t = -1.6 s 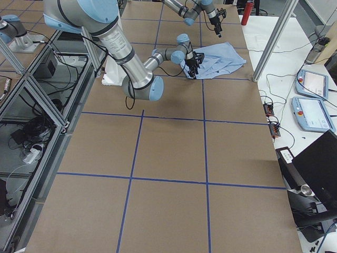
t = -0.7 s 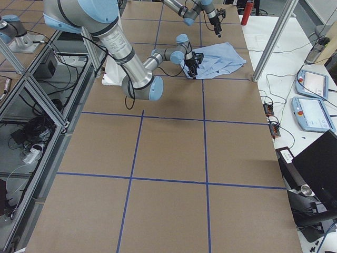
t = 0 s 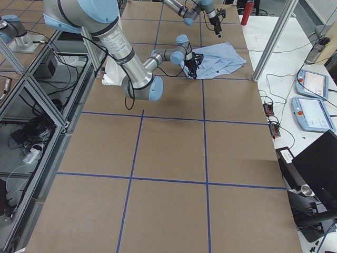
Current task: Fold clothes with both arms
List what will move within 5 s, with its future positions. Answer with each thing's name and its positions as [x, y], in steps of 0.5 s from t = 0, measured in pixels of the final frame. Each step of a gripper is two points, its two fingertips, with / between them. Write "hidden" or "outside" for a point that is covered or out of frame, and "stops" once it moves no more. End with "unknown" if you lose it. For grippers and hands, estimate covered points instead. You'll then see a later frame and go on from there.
light blue shirt: [214, 61] [212, 64] [209, 66] [206, 69] [194, 74] [190, 76] stops
robot's left gripper: [220, 32]/[219, 38] [220, 32]/[219, 38] [220, 32]/[219, 38] [220, 32]/[219, 38] [220, 33]/[219, 38] [215, 35]/[215, 39] [189, 41]/[189, 43] [164, 50]/[166, 51] [158, 58]/[161, 59] [157, 61]/[160, 62] [158, 61]/[159, 62]
robot's right gripper: [196, 77]/[195, 79] [195, 78]/[195, 78] [195, 79]/[195, 79] [185, 84]/[185, 85] [165, 84]/[165, 84] [160, 80]/[158, 85] [159, 73]/[155, 83] [162, 72]/[158, 83] stops

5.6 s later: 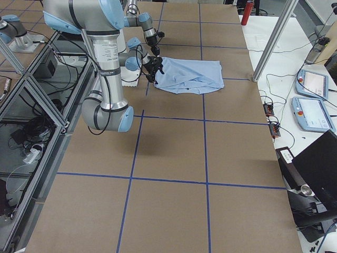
light blue shirt: [190, 75] [190, 75] [190, 75] [190, 75] [190, 75] [190, 75] [190, 75] [190, 75] [190, 75] [187, 74] [181, 73]
robot's left gripper: [159, 61]/[159, 61] [158, 60]/[158, 60] [158, 59]/[158, 59] [158, 58]/[158, 58] [158, 58]/[158, 58] [158, 58]/[158, 58] [158, 58]/[158, 58] [158, 58]/[158, 58] [158, 58]/[158, 58] [158, 58]/[158, 58] [155, 48]/[155, 48]
robot's right gripper: [163, 75]/[158, 84] [163, 80]/[158, 88] [163, 82]/[159, 88] [164, 84]/[160, 89] [164, 84]/[160, 89] [163, 85]/[160, 88] [162, 85]/[160, 89] [162, 85]/[159, 89] [162, 86]/[160, 88] [162, 85]/[161, 86] [159, 74]/[159, 74]

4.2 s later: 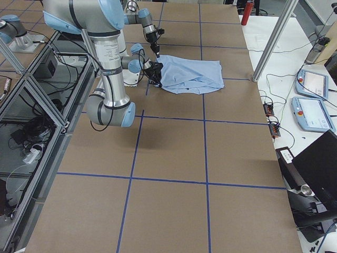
light blue shirt: [190, 75] [184, 73] [179, 72] [176, 72] [180, 73] [184, 74] [186, 76] [187, 76] stops
robot's left gripper: [158, 58]/[158, 58] [158, 56]/[158, 56] [152, 41]/[152, 41] [156, 38]/[156, 38] [175, 44]/[175, 44] [193, 51]/[193, 51] [200, 56]/[200, 56] [200, 56]/[200, 56] [200, 56]/[200, 56] [198, 50]/[199, 54] [197, 48]/[198, 52]
robot's right gripper: [161, 86]/[161, 87] [162, 82]/[162, 82] [156, 68]/[155, 69] [158, 67]/[157, 67] [179, 71]/[178, 72] [195, 76]/[195, 76] [200, 80]/[200, 80] [201, 82]/[201, 82] [204, 80]/[201, 83] [198, 71]/[194, 79] [190, 73]/[187, 80]

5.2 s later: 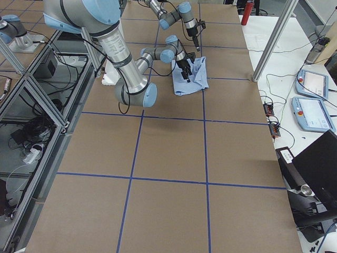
robot's left gripper: [197, 48]/[198, 52] [197, 48]/[198, 52] [197, 48]/[198, 52] [196, 55]/[198, 60] [196, 61]/[197, 67] [202, 59]/[204, 65] [208, 54]/[210, 61] [204, 42]/[204, 48] [197, 14]/[195, 20] outside outside
robot's right gripper: [191, 75]/[189, 82] [201, 83]/[200, 89] [218, 87]/[217, 93] [223, 82]/[222, 90] [223, 81]/[222, 89] [223, 82]/[222, 90] [222, 83]/[221, 90] [219, 87]/[220, 96] [218, 107]/[223, 118] [197, 148]/[203, 164] [176, 166]/[180, 184]

